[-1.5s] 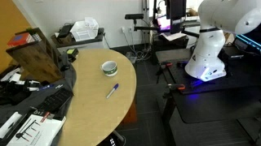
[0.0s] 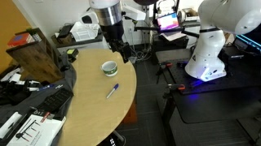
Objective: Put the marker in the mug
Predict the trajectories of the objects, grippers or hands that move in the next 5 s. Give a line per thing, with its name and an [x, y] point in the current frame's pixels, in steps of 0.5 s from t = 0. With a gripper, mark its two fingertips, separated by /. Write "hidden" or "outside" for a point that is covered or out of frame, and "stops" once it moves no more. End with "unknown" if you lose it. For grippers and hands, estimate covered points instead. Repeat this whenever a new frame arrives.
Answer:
marker with blue cap: [113, 91] [113, 91] [113, 91] [113, 91] [113, 91] [113, 91] [113, 91] [112, 91] [111, 92] [108, 89] [111, 86]
gripper: [114, 52]/[125, 61] [108, 58]/[124, 64] [108, 59]/[125, 64] [106, 70]/[120, 74] [106, 84]/[117, 87] [107, 91]/[118, 94] [105, 92]/[114, 95] [109, 94]/[112, 96] [107, 95]/[108, 96] [103, 91]/[105, 91] [109, 90]/[112, 89]

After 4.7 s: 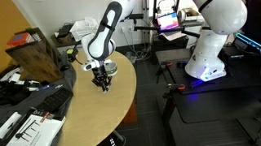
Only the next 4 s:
marker with blue cap: [107, 88] [112, 85] [113, 81] [113, 78] [112, 74] [110, 69] [108, 69] [108, 69] hidden
gripper: [104, 91]/[107, 90] [111, 88]/[114, 86] [113, 86]/[116, 85] [113, 82]/[116, 81] [110, 72]/[112, 71] [109, 67]/[111, 66] [108, 70]/[110, 69] [107, 71]/[111, 69] [103, 70]/[112, 66]

